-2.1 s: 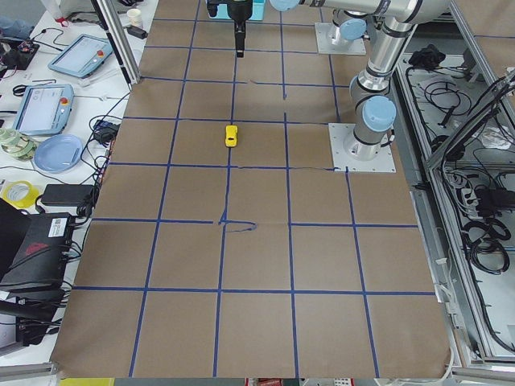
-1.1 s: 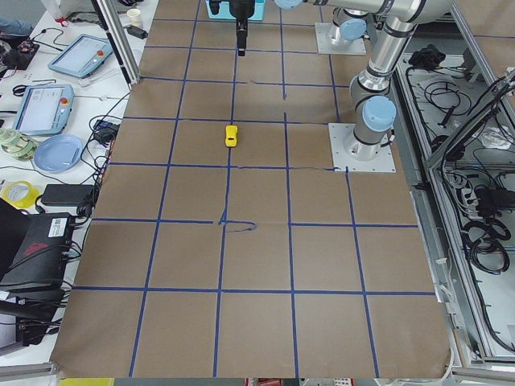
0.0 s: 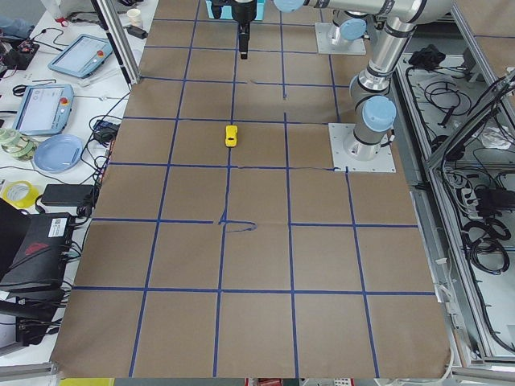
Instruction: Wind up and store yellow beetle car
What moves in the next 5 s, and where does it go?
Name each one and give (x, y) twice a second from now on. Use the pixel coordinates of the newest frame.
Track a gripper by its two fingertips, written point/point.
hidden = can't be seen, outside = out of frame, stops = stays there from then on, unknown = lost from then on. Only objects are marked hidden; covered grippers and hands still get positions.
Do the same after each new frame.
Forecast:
robot's left gripper: (244, 59)/(245, 42) (245, 60)/(246, 43) (245, 60)/(245, 44) (244, 62)/(245, 45) (243, 62)/(245, 46) (238, 74)/(247, 58) (235, 98)/(251, 86) (232, 113)/(251, 105) (225, 122)/(243, 119) (222, 127)/(239, 127) (220, 129)/(239, 130)

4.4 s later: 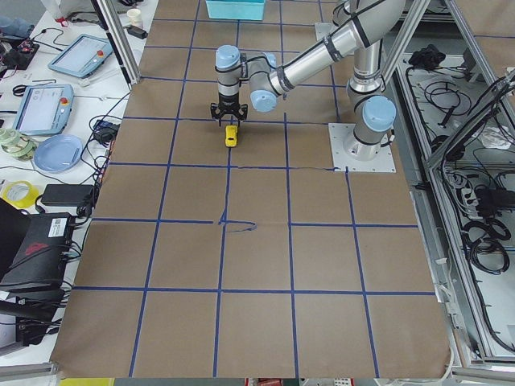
yellow beetle toy car: (231, 136) (231, 136) (231, 136) (231, 136) (231, 138) (230, 139) (230, 141) (230, 148) (231, 155) (231, 157) (231, 152)
robot's left gripper: (222, 125)/(239, 126) (220, 129)/(239, 130) (221, 130)/(239, 130) (223, 131)/(239, 131) (225, 133)/(239, 132) (225, 134)/(237, 133) (226, 139)/(235, 139) (226, 149)/(235, 148) (227, 155)/(236, 154) (227, 157)/(236, 157) (223, 156)/(238, 156)

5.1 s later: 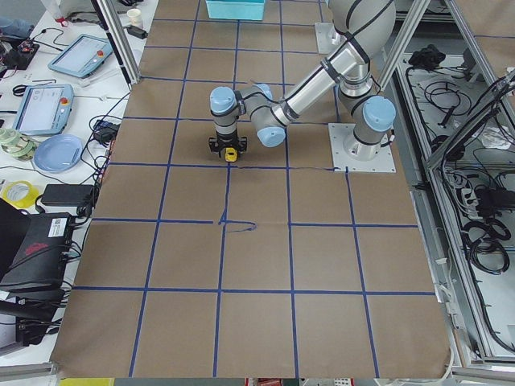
yellow beetle toy car: (231, 150) (233, 108) (236, 66) hidden hidden hidden (237, 27) (237, 27) (237, 27) (237, 27) (235, 21)
robot's left gripper: (222, 156)/(239, 156) (220, 154)/(238, 154) (217, 137)/(234, 136) (213, 97)/(229, 91) (222, 68)/(233, 57) (239, 55)/(243, 40) (246, 55)/(247, 39) (250, 56)/(252, 41) (245, 55)/(245, 40) (249, 52)/(249, 37) (250, 60)/(250, 45)
robot's right gripper: outside outside outside outside outside outside (247, 7)/(233, 1) (243, 18)/(228, 13) (244, 24)/(229, 21) (245, 29)/(230, 26) (241, 28)/(234, 27)

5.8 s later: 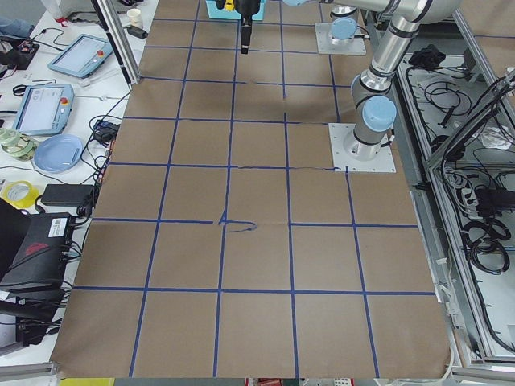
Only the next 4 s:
robot's right gripper: (235, 6)/(227, 6) outside outside outside (241, 2)/(234, 2) outside outside outside outside

